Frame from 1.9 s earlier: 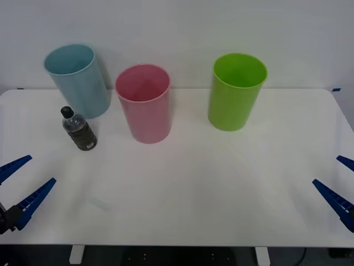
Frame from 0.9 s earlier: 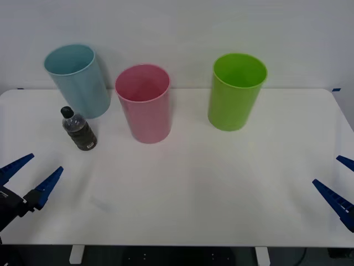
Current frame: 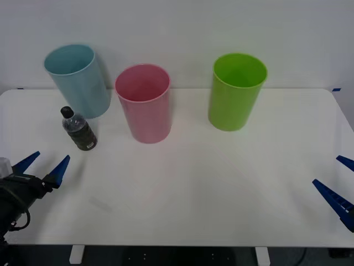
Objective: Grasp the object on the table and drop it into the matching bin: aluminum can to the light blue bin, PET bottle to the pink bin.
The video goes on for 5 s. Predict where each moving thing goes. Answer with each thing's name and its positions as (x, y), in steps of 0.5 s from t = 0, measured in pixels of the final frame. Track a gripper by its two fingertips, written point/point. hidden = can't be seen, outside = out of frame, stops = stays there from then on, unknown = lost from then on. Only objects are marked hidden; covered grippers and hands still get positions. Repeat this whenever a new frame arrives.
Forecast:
PET bottle with black cap: (79, 130) (79, 130) (79, 130) (79, 130) (79, 130) (79, 130) (79, 130) (67, 125) (50, 117) (48, 89) (50, 53)
robot's left gripper: (66, 157)/(38, 154) (74, 148)/(46, 146) (83, 142)/(55, 140) (89, 136)/(62, 134) (95, 130)/(69, 128) (95, 129)/(72, 127) (86, 128)/(80, 128) (78, 127)/(72, 127) (60, 117)/(54, 116) (52, 94)/(45, 93) (64, 51)/(57, 50)

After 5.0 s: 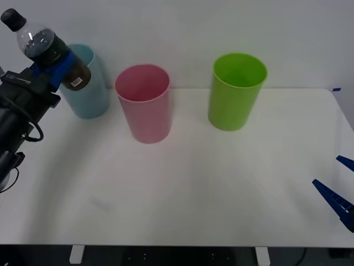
PET bottle with black cap: (50, 53) (86, 43) (116, 40) (131, 40) (136, 53) (145, 90) (148, 100) (150, 109) (149, 113) (150, 111) (150, 110)
robot's left gripper: (64, 51)/(57, 50) (98, 40)/(91, 38) (127, 38)/(121, 35) (142, 42)/(136, 39) (143, 42)/(137, 39) (154, 47)/(128, 35) (147, 50)/(120, 38) (119, 63)/(92, 49) (85, 81)/(58, 66) (56, 108)/(29, 89) (25, 140)/outside

